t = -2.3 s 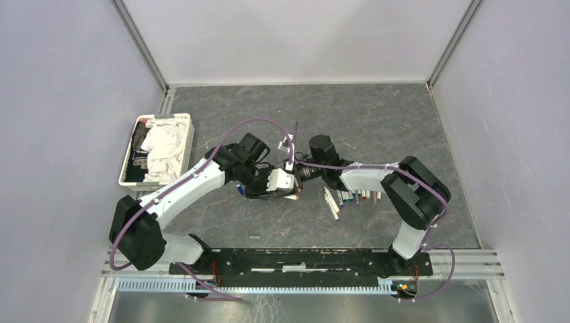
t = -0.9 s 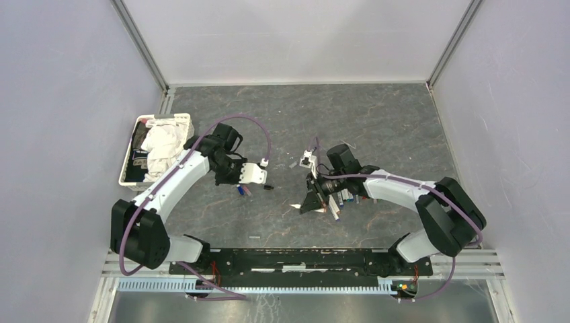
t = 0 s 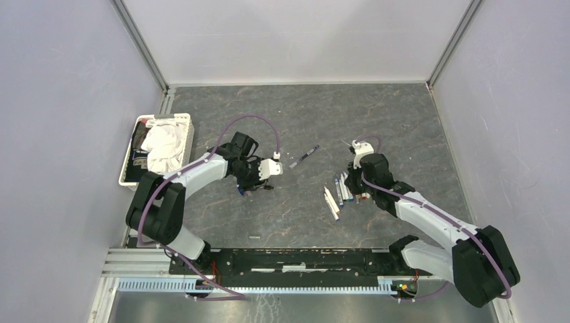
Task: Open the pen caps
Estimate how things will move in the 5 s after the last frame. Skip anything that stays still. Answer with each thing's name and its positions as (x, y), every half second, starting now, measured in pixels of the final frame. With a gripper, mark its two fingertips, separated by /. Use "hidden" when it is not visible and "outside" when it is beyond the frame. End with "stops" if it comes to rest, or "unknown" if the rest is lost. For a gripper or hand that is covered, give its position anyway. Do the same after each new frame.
blue pen: (305, 156) (305, 156) (305, 156) (305, 156) (305, 157) (306, 161) (309, 165) (310, 167) (298, 167) (287, 192) (286, 196)
clear pen cap: (293, 165) (293, 165) (293, 165) (293, 165) (293, 165) (294, 167) (297, 166) (298, 161) (285, 159) (272, 186) hidden
robot's left gripper: (255, 180)/(256, 190) (254, 151)/(262, 172) (246, 141)/(257, 162) (239, 142)/(252, 161) (240, 148)/(252, 167) (241, 151)/(252, 170) (243, 152)/(253, 171) (244, 152)/(254, 172) (248, 168)/(252, 190) (263, 175)/(261, 198) (272, 182)/(268, 198)
robot's right gripper: (347, 181)/(348, 181) (350, 179)/(353, 178) (349, 178)/(354, 177) (319, 153)/(330, 146) (297, 154)/(305, 141) (298, 167)/(304, 153) (308, 172)/(311, 165) (310, 166)/(310, 166) (296, 164)/(296, 164) (284, 192)/(284, 192) (281, 196)/(281, 196)

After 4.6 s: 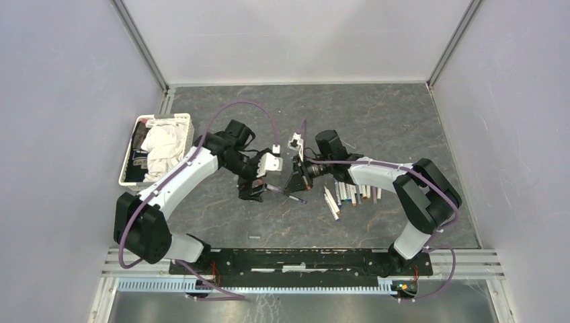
blue pen: (287, 194) (286, 197) (287, 197) (289, 196) (288, 195) (294, 197) (307, 200) (327, 194) (338, 190) stops
clear pen cap: (272, 187) hidden hidden hidden hidden hidden hidden hidden hidden (250, 185) (250, 185)
orange pen cap: hidden hidden hidden hidden hidden hidden (259, 180) (259, 180) (265, 173) (276, 160) (283, 152)
robot's left gripper: (266, 177)/(263, 200) (272, 183)/(269, 197) (270, 195)/(270, 195) (272, 193)/(271, 195) (273, 190)/(272, 198) (270, 191)/(270, 193) (238, 178)/(238, 180) (253, 184)/(253, 186) (256, 177)/(258, 183) (252, 156)/(257, 168) (245, 147)/(252, 159)
robot's right gripper: (283, 192)/(283, 192) (281, 196)/(281, 196) (279, 196)/(280, 192) (279, 199)/(279, 199) (277, 196)/(277, 196) (277, 195)/(277, 195) (295, 211)/(295, 211) (318, 183)/(318, 183) (336, 177)/(336, 176) (336, 177)/(336, 177) (334, 182)/(336, 181)

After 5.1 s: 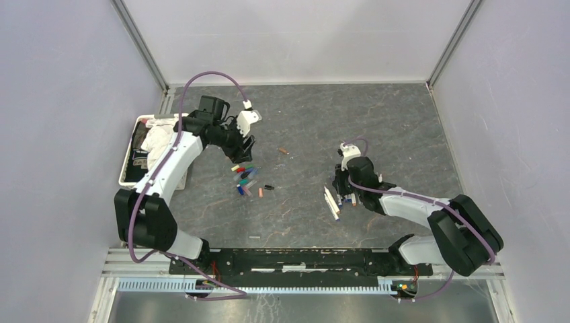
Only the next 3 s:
robot's left gripper: (244, 147)/(252, 159) (241, 144)/(249, 156) (232, 135)/(247, 150) (218, 150)/(239, 157) (217, 151)/(239, 156) (209, 163)/(231, 166) (203, 149)/(226, 150)
robot's right gripper: (334, 182)/(337, 181) (336, 178)/(339, 178) (341, 170)/(365, 167) (391, 173)/(418, 180) (404, 170)/(429, 181) (394, 157)/(421, 164) (391, 155)/(418, 159)

